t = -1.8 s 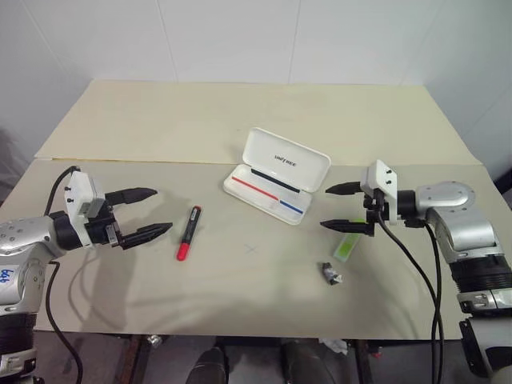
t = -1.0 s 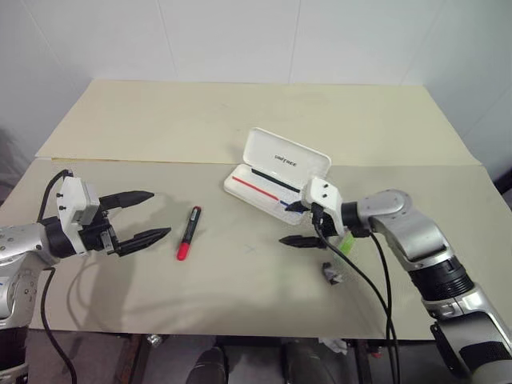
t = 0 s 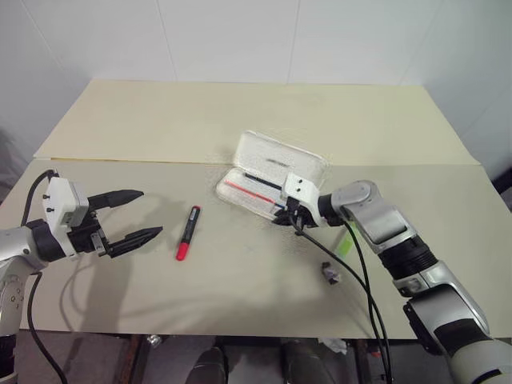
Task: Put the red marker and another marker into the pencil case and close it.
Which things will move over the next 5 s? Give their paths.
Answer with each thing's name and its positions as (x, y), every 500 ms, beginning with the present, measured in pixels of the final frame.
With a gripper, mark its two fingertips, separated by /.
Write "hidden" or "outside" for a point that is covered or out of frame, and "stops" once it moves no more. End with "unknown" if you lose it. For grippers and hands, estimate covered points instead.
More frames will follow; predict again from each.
white pencil case: (271, 178) (263, 170) (260, 218) (259, 218) (258, 218) (258, 218) (263, 217) stops
left gripper: (144, 193)/(162, 228) (162, 179)/(179, 214) (173, 182)/(187, 217) (172, 185)/(187, 220) (172, 186)/(188, 221) (177, 189)/(196, 222) (175, 196)/(201, 220) (181, 208)/(210, 221) (184, 217)/(214, 226) (186, 220)/(208, 226) (190, 220)/(201, 223)
right gripper: (274, 214)/(271, 222) (284, 214)/(282, 218) (290, 252)/(290, 257) (286, 248)/(287, 268) (284, 243)/(287, 276) (290, 227)/(293, 268) (306, 200)/(306, 241) (319, 194)/(318, 234) (326, 192)/(323, 230) (331, 188)/(327, 226) (333, 185)/(327, 222)

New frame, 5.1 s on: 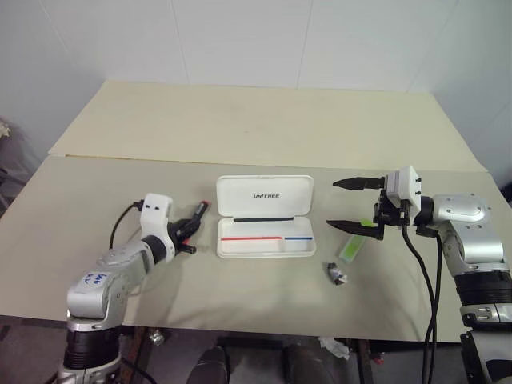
red and black marker: (193, 226) (217, 221) (241, 216) (262, 219) (272, 228) stops
left gripper: (191, 220)/(200, 222) (218, 215)/(224, 220) (245, 211)/(249, 218) (267, 211)/(270, 222) (279, 208)/(282, 230) (281, 199)/(287, 229) (272, 185)/(283, 217) (258, 190)/(269, 223) (249, 201)/(255, 237) (244, 207)/(247, 245) (243, 206)/(247, 244)
right gripper: (333, 184)/(326, 222) (340, 185)/(331, 222) (346, 185)/(336, 222) (351, 188)/(339, 224) (352, 190)/(339, 226) (353, 191)/(340, 227) (356, 193)/(342, 228) (361, 210)/(342, 238) (363, 224)/(338, 243) (362, 232)/(338, 245) (360, 229)/(345, 235)

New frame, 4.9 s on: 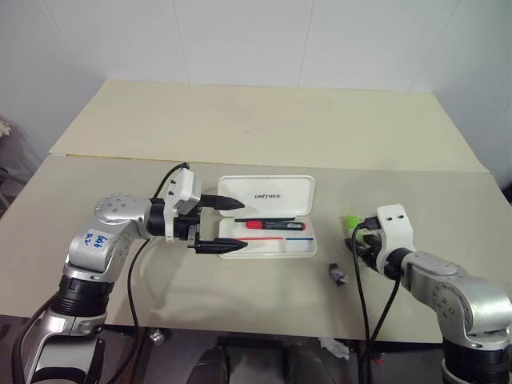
green highlighter marker: (360, 237) (354, 209) (308, 223) (262, 237) (244, 242) (245, 246) stops
small grey eraser: (337, 274) (337, 274) (337, 274) (337, 274) (337, 274) (337, 274) (337, 274) (337, 274) (337, 274) (337, 274) (330, 263)
left gripper: (245, 206)/(248, 244) (236, 206)/(241, 244) (209, 210)/(217, 248) (181, 214)/(193, 252) (168, 215)/(181, 253) (166, 213)/(180, 252) (172, 208)/(185, 248) (180, 204)/(191, 244) (187, 203)/(196, 242) stops
right gripper: (361, 234)/(345, 240) (359, 207)/(345, 215) (311, 219)/(302, 230) (262, 230)/(259, 245) (242, 233)/(242, 250) (241, 227)/(244, 257) (277, 219)/(281, 258) (323, 227)/(321, 264) (340, 246)/(331, 278) (342, 256)/(329, 284) (333, 253)/(324, 271)

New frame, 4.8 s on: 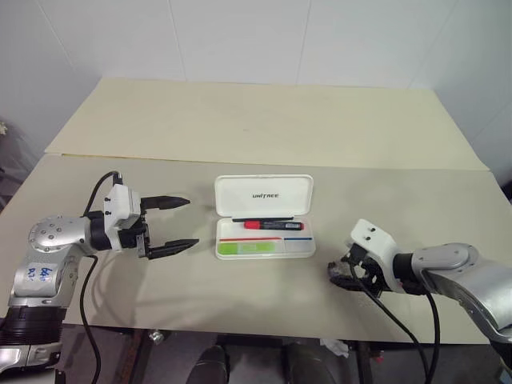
white pencil case: (265, 217) (265, 217) (265, 217) (265, 217) (265, 217) (265, 217) (265, 217) (265, 217) (265, 218) (264, 226) (265, 235)
small grey eraser: (338, 271) (319, 250) (301, 229) (297, 234) (296, 244) stops
left gripper: (190, 202)/(199, 240) (188, 205)/(197, 243) (185, 207)/(196, 246) (182, 209)/(193, 248) (182, 207)/(193, 246) (175, 186)/(189, 218) (180, 164)/(189, 180) (193, 167)/(195, 170) (223, 169)/(225, 172) (241, 193)/(242, 197) (247, 217)/(248, 221)
right gripper: (341, 260)/(330, 280) (322, 241)/(314, 257) (302, 223)/(299, 234) (298, 228)/(298, 238) (291, 217)/(298, 255) (290, 196)/(290, 237) (308, 200)/(302, 234) (320, 204)/(313, 236) (334, 207)/(329, 239) (344, 191)/(344, 225) (333, 187)/(335, 221)

